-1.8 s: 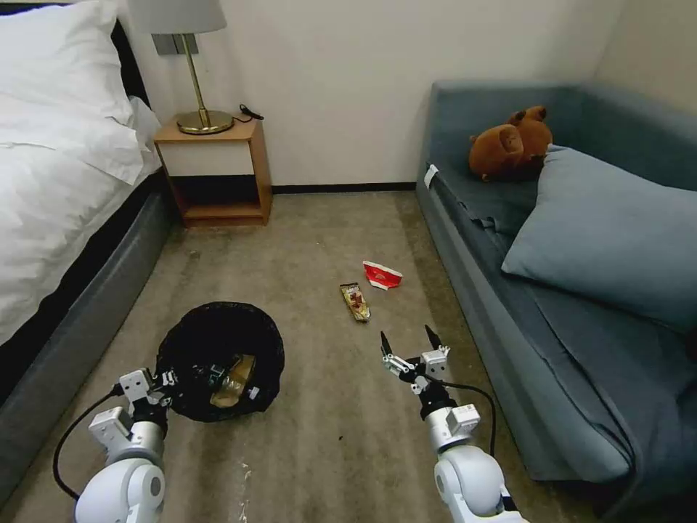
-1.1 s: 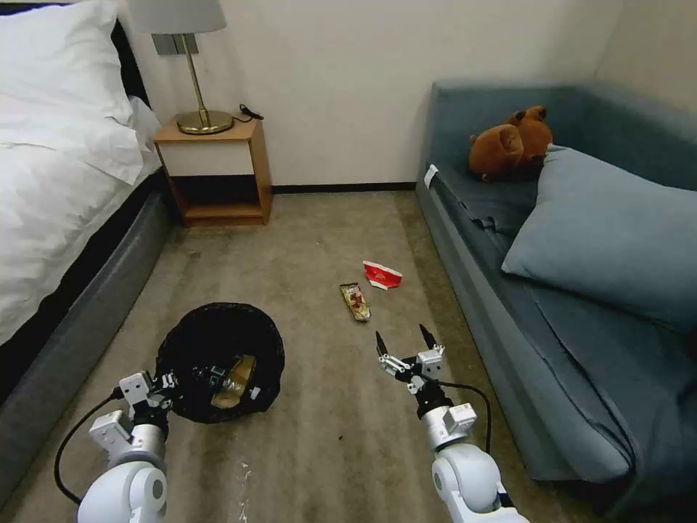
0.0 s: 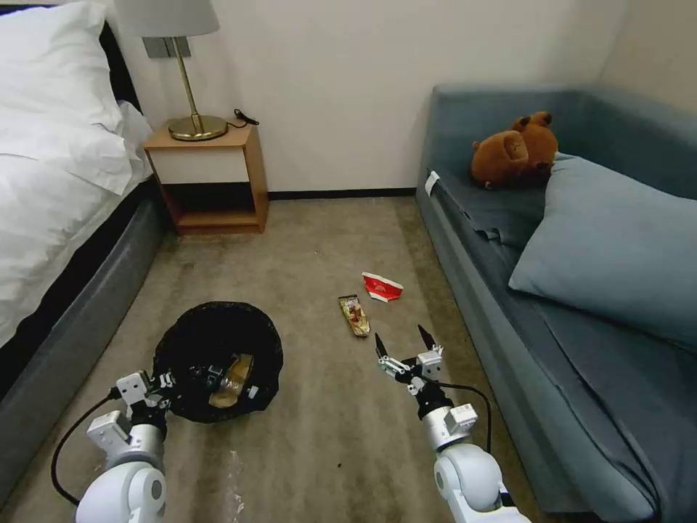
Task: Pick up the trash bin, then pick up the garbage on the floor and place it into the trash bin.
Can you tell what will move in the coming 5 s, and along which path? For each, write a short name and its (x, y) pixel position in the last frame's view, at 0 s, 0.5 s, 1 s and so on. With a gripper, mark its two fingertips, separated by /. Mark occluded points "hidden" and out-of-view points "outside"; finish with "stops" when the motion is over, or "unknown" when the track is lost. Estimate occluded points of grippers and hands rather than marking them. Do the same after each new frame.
trash bin with black liner: (219, 362) (219, 362) (216, 361) (216, 361) (216, 362) (217, 362) (217, 362) (221, 358) (225, 353) stops
gold snack wrapper: (354, 315) (354, 327) (355, 341) (355, 355) (356, 370) (357, 387) (358, 402) stops
red and white paper package: (382, 288) (383, 297) (386, 309) (386, 321) (388, 335) (390, 348) (392, 360) stops
robot's left gripper: (166, 364)/(167, 364) (166, 364)/(167, 363) (164, 363)/(165, 362) (163, 363)/(165, 362) (163, 363)/(164, 363) (162, 364)/(164, 363) (164, 363)/(165, 362) (164, 361)/(166, 360) (172, 351)/(173, 351) stops
robot's right gripper: (418, 328)/(377, 337) (419, 327)/(377, 336) (418, 327)/(377, 336) (419, 325)/(377, 333) (418, 325)/(376, 333) (416, 327)/(375, 336) (414, 331)/(373, 341) (412, 326)/(371, 339) (377, 357)/(341, 378) (363, 377)/(331, 393) (369, 399)/(337, 411)

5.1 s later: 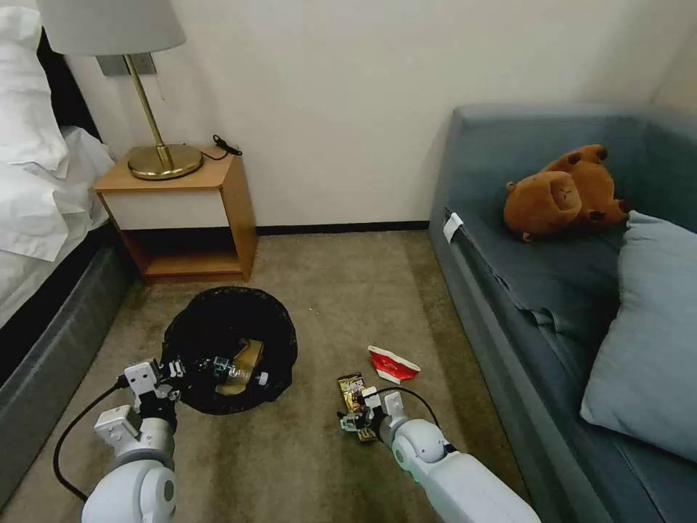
trash bin with black liner: (230, 350) (229, 352) (227, 352) (227, 353) (230, 355) (235, 358) (241, 363) (245, 365) (252, 364) stops
gold snack wrapper: (358, 408) (358, 405) (359, 405) (363, 401) (372, 369) (352, 334) (313, 296) (272, 293) (244, 315) (230, 326) (232, 337)
robot's left gripper: (174, 350)/(176, 349) (173, 352)/(174, 351) (171, 352)/(172, 351) (170, 353)/(172, 353) (175, 355)/(176, 354) (183, 361)/(184, 361) (190, 367)/(192, 367) (194, 366)/(195, 366) (202, 364)/(203, 364) stops
robot's right gripper: (370, 402)/(338, 414) (373, 403)/(343, 415) (372, 400)/(349, 410) (366, 402)/(360, 405) (372, 380)/(372, 380) (374, 322)/(374, 322) (323, 279)/(323, 279) (273, 299)/(273, 300) (243, 328)/(243, 328) (240, 336)/(233, 342) (251, 328)/(222, 351)

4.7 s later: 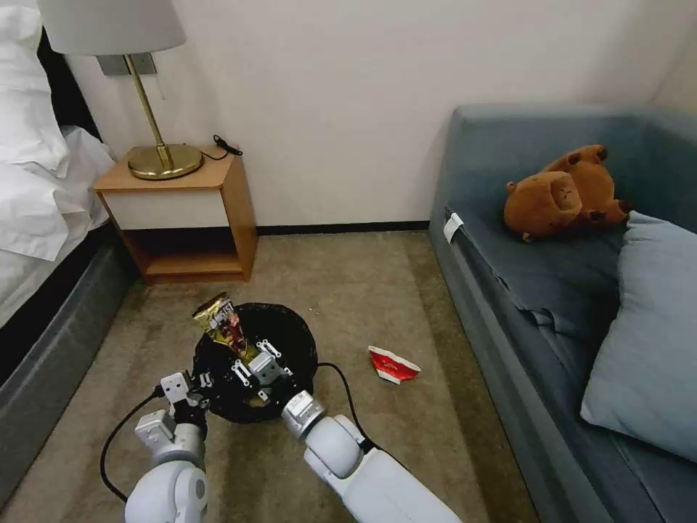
gold snack wrapper: (225, 327) (236, 344) (247, 361) (249, 369) (246, 371) (245, 372) (247, 376) stops
robot's left gripper: (205, 363)/(207, 363) (202, 363)/(204, 362) (202, 363)/(204, 363) (197, 366)/(198, 365) (194, 367)/(195, 366) (193, 370)/(194, 369) (195, 374)/(196, 373) stops
robot's right gripper: (241, 333)/(225, 346) (261, 325)/(224, 355) (267, 313)/(226, 343) (324, 273)/(286, 294) (377, 290)/(345, 308) (402, 315)/(373, 334) (410, 332)/(387, 355) (407, 343)/(388, 369) (410, 357)/(394, 382) (405, 363)/(397, 374) (400, 370)/(400, 370)

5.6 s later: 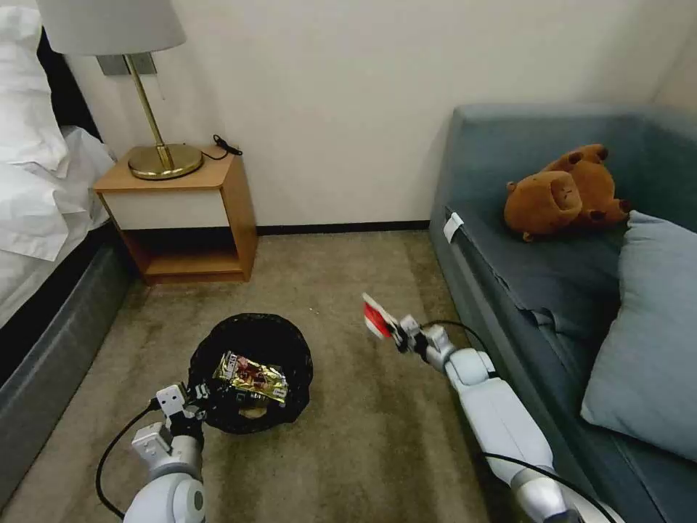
trash bin with black liner: (251, 373) (251, 373) (253, 372) (256, 370) (257, 369) (254, 367) (249, 363) (250, 362) (247, 354) (236, 330) (224, 307)
gold snack wrapper: (252, 377) (252, 377) (254, 376) (253, 376) (250, 379) (247, 377) (242, 372) (244, 370) (242, 362) (232, 342) (222, 321)
red and white paper package: (381, 318) (320, 294) (277, 297) (271, 344) (276, 374) (276, 372) (273, 368) (274, 367) (273, 358) (264, 334) (255, 311)
robot's left gripper: (200, 375)/(201, 374) (200, 376)/(202, 375) (200, 374)/(202, 373) (207, 372)/(208, 371) (208, 371)/(209, 370) (207, 370)/(208, 370) (197, 362)/(198, 362) (197, 361)/(198, 361) (199, 361)/(200, 360) (189, 349)/(191, 348) (175, 315)/(176, 314)
robot's right gripper: (386, 326)/(386, 326) (332, 290)/(332, 290) (276, 309)/(276, 309) (278, 346)/(278, 347) (288, 341)/(269, 359) (303, 325)/(268, 355) (397, 279)/(353, 290) (464, 287)/(418, 291) (467, 309)/(423, 310) (468, 312)/(424, 314) (467, 320)/(424, 324)

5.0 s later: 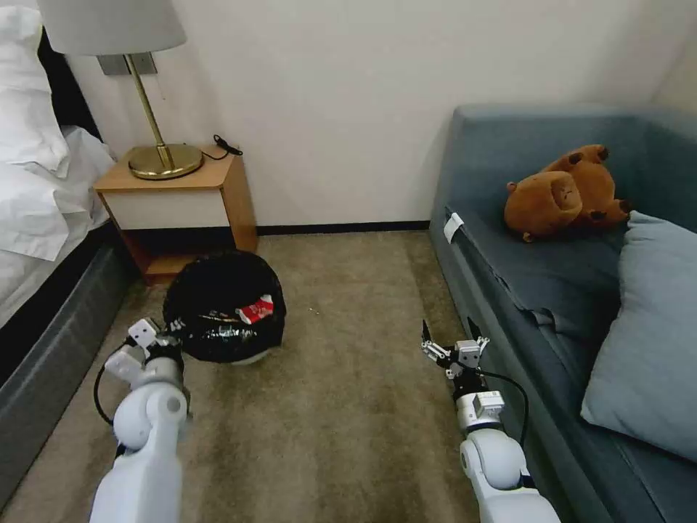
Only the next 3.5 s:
trash bin with black liner: (224, 307) (217, 311) (209, 316) stops
red and white paper package: (255, 311) (243, 311) (231, 311) (219, 312) (212, 315) stops
robot's left gripper: (175, 315)/(176, 314) (164, 321)/(165, 320) (160, 325)/(161, 324) (156, 332)/(166, 316) (137, 342)/(163, 308) (150, 303)/(193, 289) (184, 318)/(229, 319) (183, 324)/(228, 324)
robot's right gripper: (467, 320)/(424, 324) (465, 320)/(422, 325) (461, 320)/(418, 328) (456, 322)/(414, 332) (453, 322)/(411, 332) (450, 324)/(408, 333) (454, 318)/(412, 325) (455, 318)/(413, 326)

